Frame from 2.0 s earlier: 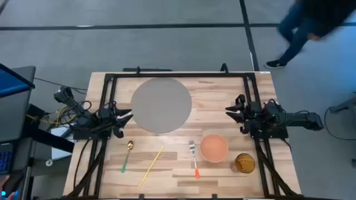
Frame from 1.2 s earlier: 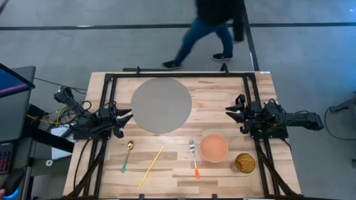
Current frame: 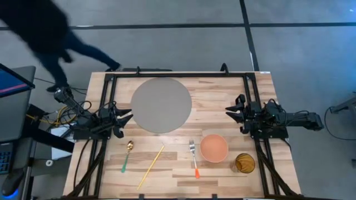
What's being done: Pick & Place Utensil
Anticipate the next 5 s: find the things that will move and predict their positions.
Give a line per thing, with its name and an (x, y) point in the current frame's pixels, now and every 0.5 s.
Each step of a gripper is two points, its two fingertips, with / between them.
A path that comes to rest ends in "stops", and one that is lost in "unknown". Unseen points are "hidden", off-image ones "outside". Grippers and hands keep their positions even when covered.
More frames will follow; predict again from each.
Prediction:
left gripper: (132, 109)/(133, 114) (132, 109)/(133, 114) (132, 109)/(133, 114) (132, 109)/(133, 114) (132, 109)/(133, 114) (132, 110)/(133, 115) (133, 115)/(133, 121) (133, 117)/(133, 123) (133, 116)/(133, 122) (141, 113)/(142, 120) (156, 121)/(156, 128)
right gripper: (225, 108)/(225, 113) (225, 108)/(225, 113) (225, 108)/(225, 113) (225, 108)/(225, 113) (225, 108)/(225, 113) (225, 108)/(225, 113) (225, 108)/(225, 113) (225, 107)/(226, 112) (227, 105)/(227, 109) (227, 104)/(228, 111) (206, 117)/(208, 126)

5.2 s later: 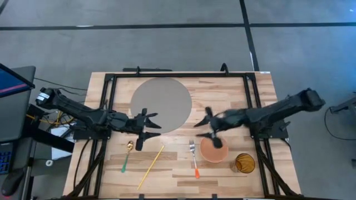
pink bowl: (214, 148) (214, 148) (214, 148) (214, 148) (214, 148) (203, 142) (175, 118) (168, 106) (167, 105) (166, 105) (163, 106)
left gripper: (162, 128)/(161, 134) (158, 129)/(158, 135) (157, 130)/(157, 136) (157, 130)/(157, 135) (157, 129)/(157, 135) (157, 126)/(157, 132) (156, 120)/(156, 127) (152, 108)/(153, 114) (149, 98)/(151, 104) (147, 96)/(150, 101) (147, 96)/(150, 101)
right gripper: (194, 127)/(195, 136) (195, 130)/(196, 139) (206, 129)/(207, 138) (213, 132)/(214, 138) (215, 134)/(216, 138) (209, 130)/(210, 133) (182, 106)/(182, 109) (174, 96)/(175, 98) (173, 94)/(172, 97) (172, 95)/(171, 98) (169, 95)/(168, 98)

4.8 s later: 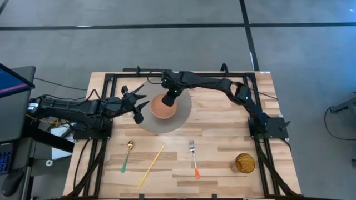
right gripper: (170, 96)/(169, 98) (168, 95)/(166, 98) (168, 92)/(165, 98) (172, 91)/(169, 98) (180, 101)/(179, 109) (194, 128)/(197, 136) (212, 148)/(217, 156) (221, 152)/(226, 160) (229, 154)/(235, 162) (236, 157)/(241, 164) (235, 157)/(239, 162)

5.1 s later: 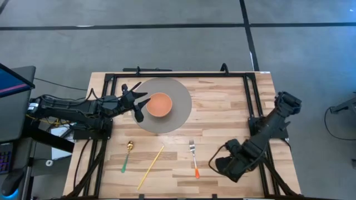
amber glass: (244, 163) (244, 163) (230, 149) (208, 127) hidden (181, 81) (181, 83) (179, 85) (178, 87) stops
left gripper: (148, 93)/(151, 98) (148, 93)/(151, 98) (148, 93)/(151, 98) (148, 93)/(151, 98) (148, 93)/(151, 98) (148, 93)/(151, 98) (148, 93)/(151, 98) (148, 93)/(151, 99) (148, 93)/(151, 99) (149, 97)/(151, 102) (150, 101)/(152, 106)
right gripper: (235, 157)/(239, 162) (236, 158)/(239, 161) (223, 144)/(225, 147) (201, 123)/(202, 126) (187, 100)/(187, 103) (180, 82)/(179, 85) (178, 79)/(177, 82) (177, 79)/(175, 84) (176, 79)/(174, 85) (175, 84)/(174, 91) (175, 91)/(174, 98)

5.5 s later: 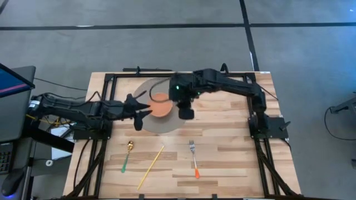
gold spoon with green handle: (127, 156) (127, 156) (127, 156) (127, 156) (131, 149) (138, 135) (145, 116) (151, 105) (155, 104) stops
left gripper: (151, 106)/(153, 111) (138, 128)/(142, 133) (125, 149)/(132, 155) (125, 155)/(129, 158) (129, 149)/(132, 151) (137, 134)/(138, 136) (144, 115)/(145, 118) (149, 104)/(150, 107) (153, 102)/(153, 105) (155, 102)/(154, 105) (155, 100)/(152, 107)
right gripper: (175, 98)/(174, 106) (172, 111)/(172, 119) (170, 124)/(171, 132) (169, 126)/(170, 134) (168, 126)/(169, 133) (168, 125)/(170, 132) (170, 120)/(171, 128) (172, 115)/(173, 122) (173, 117)/(174, 124) (174, 119)/(175, 126) (174, 122)/(175, 129)

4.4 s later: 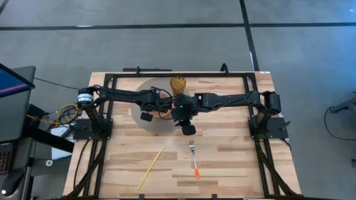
fork with orange handle: (195, 159) (195, 159) (195, 159) (195, 159) (195, 159) (195, 159) (195, 159) (195, 159) (193, 158) (182, 150) (166, 131)
left gripper: (155, 102)/(155, 105) (156, 100)/(153, 107) (140, 100)/(141, 108) (139, 102)/(140, 108) (140, 103)/(142, 108) (141, 104)/(143, 108) stops
right gripper: (174, 118)/(175, 126) (174, 121)/(175, 129) (175, 122)/(176, 129) (179, 132)/(182, 139) (185, 144)/(189, 150) (190, 155)/(195, 160) (191, 156)/(195, 160) (192, 157)/(196, 160) (192, 157)/(193, 159) (182, 148)/(180, 150) (167, 129)/(165, 131)

